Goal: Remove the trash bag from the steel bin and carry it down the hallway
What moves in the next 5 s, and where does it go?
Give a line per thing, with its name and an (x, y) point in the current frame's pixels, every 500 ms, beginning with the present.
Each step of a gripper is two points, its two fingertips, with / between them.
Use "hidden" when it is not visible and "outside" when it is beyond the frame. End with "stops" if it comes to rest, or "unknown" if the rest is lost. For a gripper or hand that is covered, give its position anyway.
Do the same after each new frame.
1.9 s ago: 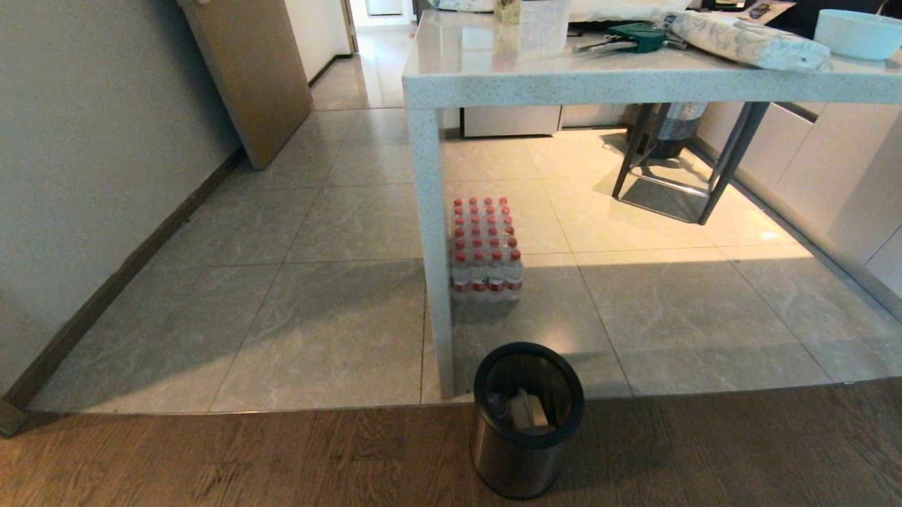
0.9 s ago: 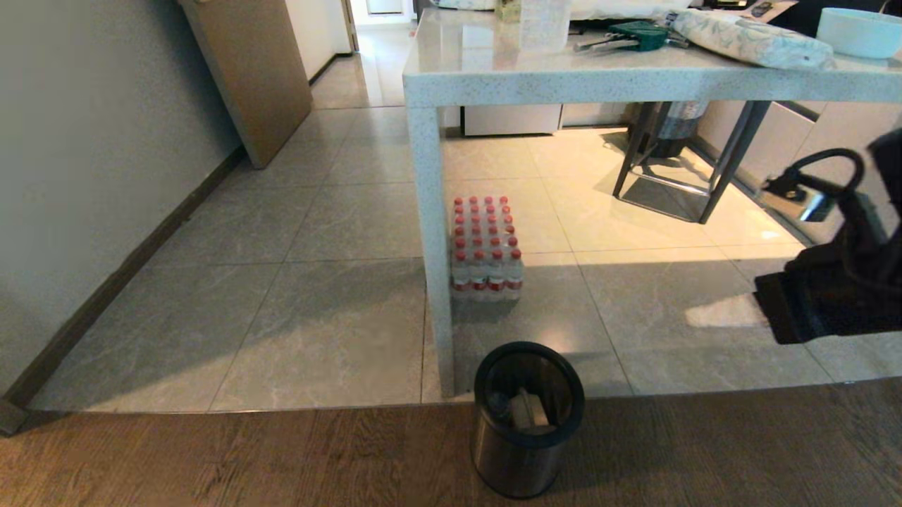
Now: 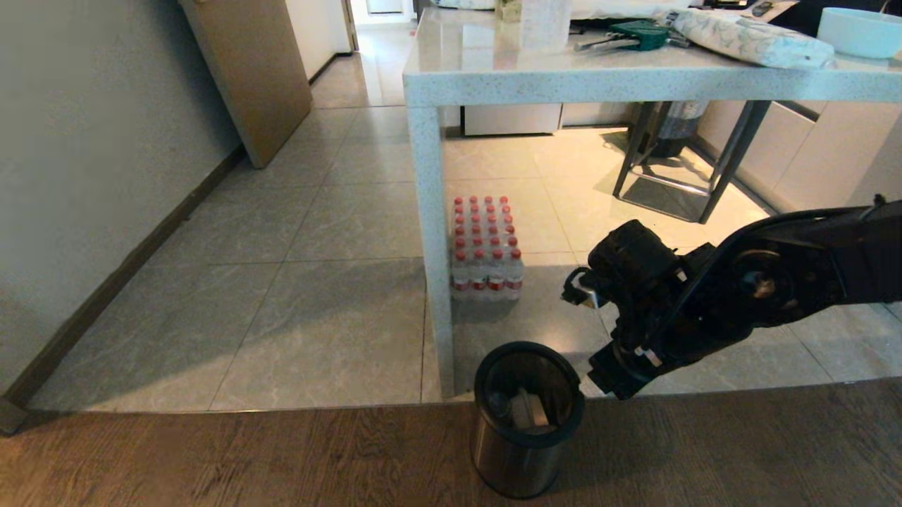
steel bin shell with black rim: (526, 418) (526, 418) (526, 418) (526, 418) (526, 418) (526, 418) (526, 413) (528, 400) (531, 386) (533, 379) (533, 379)
clear plastic trash bag: (526, 411) (526, 411) (526, 411) (526, 411) (526, 411) (526, 411) (526, 407) (528, 395) (531, 383) stops
robot's right gripper: (584, 390)/(633, 348) (527, 383)/(576, 348) (495, 408)/(540, 372) (494, 413)/(539, 378) (523, 407)/(570, 373) (522, 396)/(568, 363) (522, 393)/(568, 360) (520, 394)/(565, 360) (519, 396)/(564, 362) (515, 396)/(562, 362) (491, 396)/(536, 358)

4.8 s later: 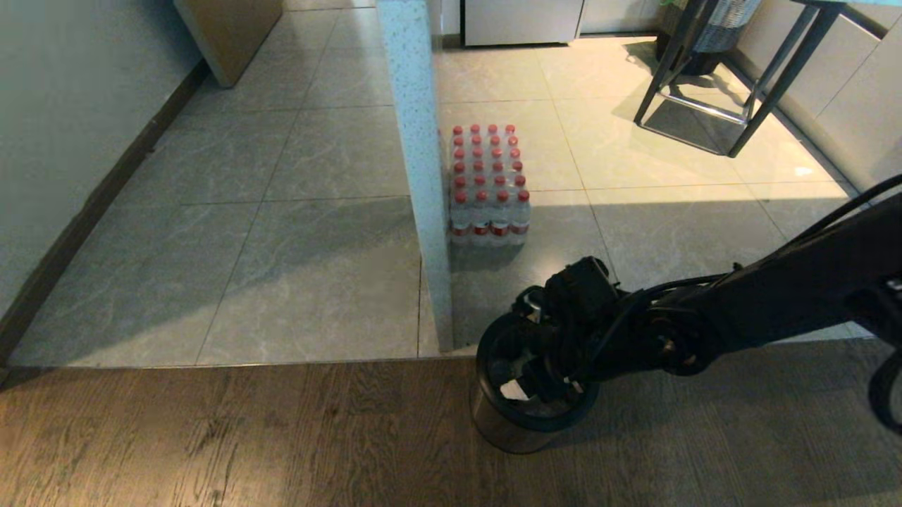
steel bin shell with black rim: (533, 379) (533, 379) (533, 379) (533, 379) (531, 379) (521, 382) (531, 368) (544, 353) (560, 337) (596, 321) (671, 315)
robot's right gripper: (501, 395)/(548, 360) (471, 399)/(514, 358) (466, 415)/(503, 368) (475, 423)/(499, 386) (486, 410)/(493, 399) (495, 397)/(502, 385) (500, 378)/(507, 366) (519, 368)/(527, 355) (551, 349)/(559, 335) (577, 325)/(586, 309) (655, 329)/(664, 309)

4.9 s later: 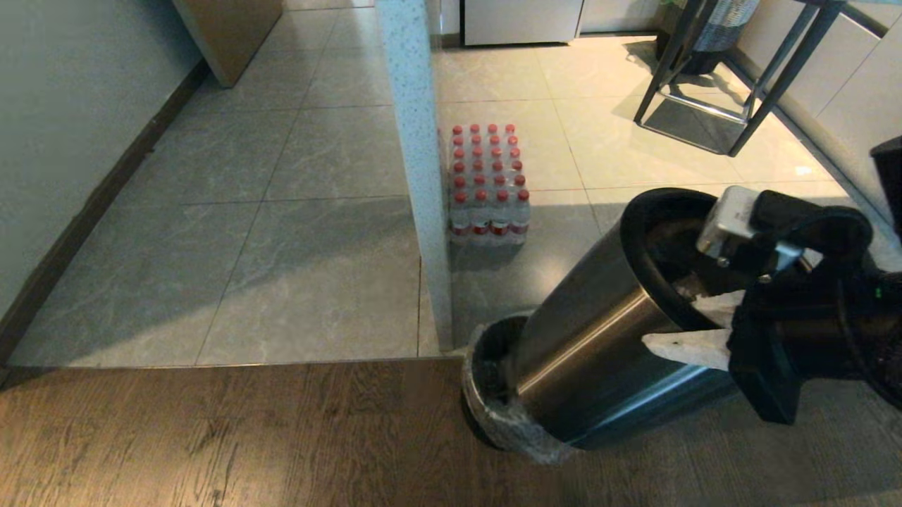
steel bin shell with black rim: (657, 318) (767, 295) (840, 378) (779, 369) (714, 351) (713, 352) (717, 352) (712, 357) (700, 352) stops
robot's right gripper: (643, 334)/(652, 314) (751, 269)/(767, 256) (825, 313)/(846, 311) (736, 312)/(750, 314) (688, 311)/(700, 312) (688, 322)/(700, 323) (695, 320)/(706, 320) (690, 324)/(703, 325) (680, 319)/(719, 318) (679, 337)/(681, 336) (638, 367)/(639, 367)

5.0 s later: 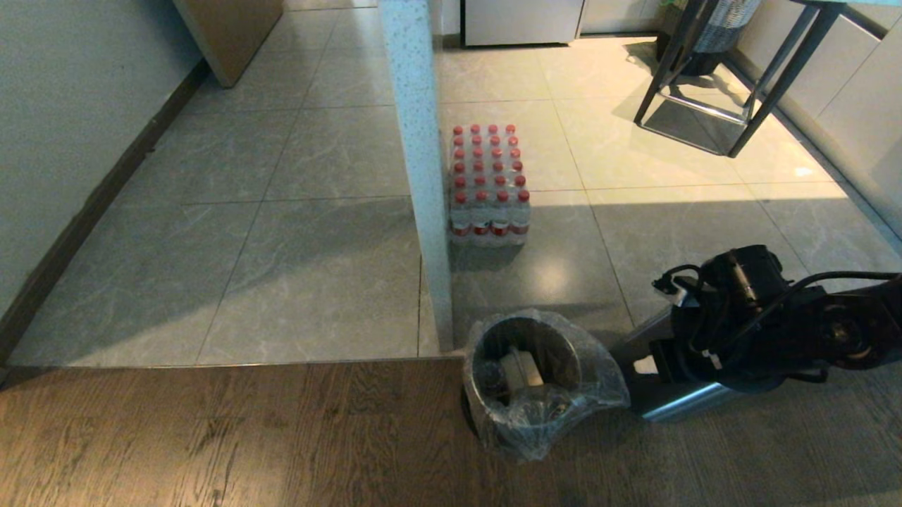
robot's right gripper: (638, 367)/(639, 367) (601, 364)/(604, 364) (580, 369)/(607, 359) (562, 368)/(597, 355) (565, 361)/(585, 353) (574, 348)/(575, 347) (544, 350)/(545, 350) (516, 373)/(517, 372) (507, 387)/(510, 384) (505, 383)/(532, 365) (487, 386)/(524, 355)

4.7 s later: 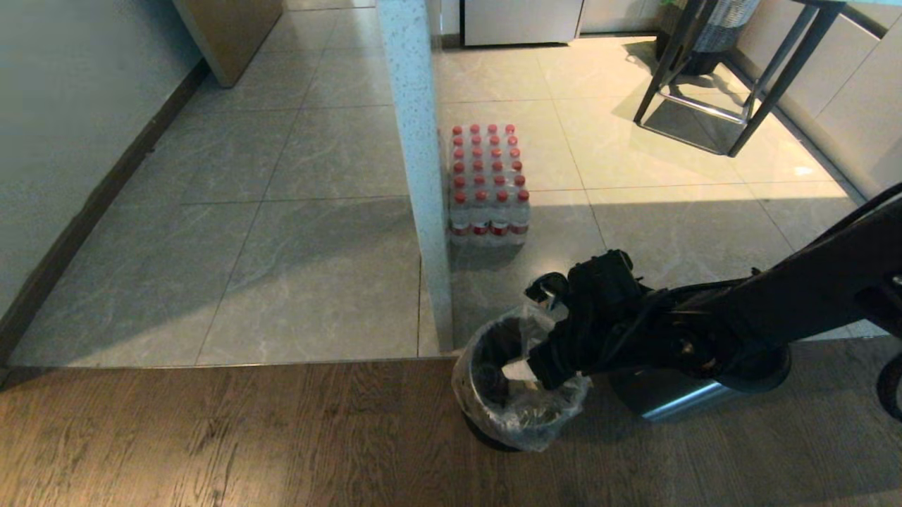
robot's right gripper: (501, 376)/(534, 352) (481, 391)/(509, 366) (499, 408)/(500, 407) (490, 412)/(491, 411) (466, 416)/(490, 396) (452, 415)/(486, 386) (453, 410)/(481, 387) (467, 399)/(468, 398) (471, 390)/(472, 389) (482, 385)/(483, 384) (471, 397)/(491, 380)

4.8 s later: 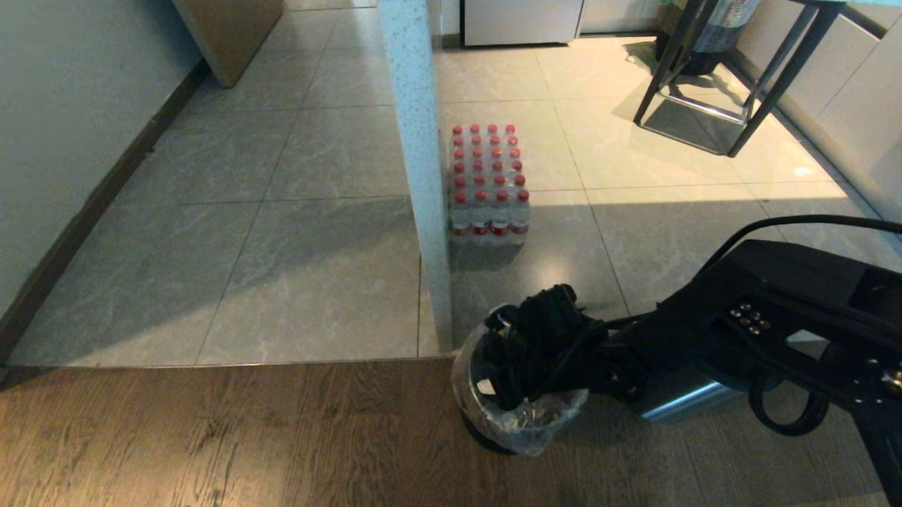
robot's right gripper: (477, 390)/(488, 381) (460, 406)/(490, 382) (453, 407)/(485, 382) (469, 396)/(470, 396) (473, 394)/(474, 393) (480, 378)/(481, 378) (487, 382)/(488, 381) (485, 377)/(497, 370) (503, 371)/(534, 353) (529, 374)/(568, 348) (518, 376)/(559, 351)

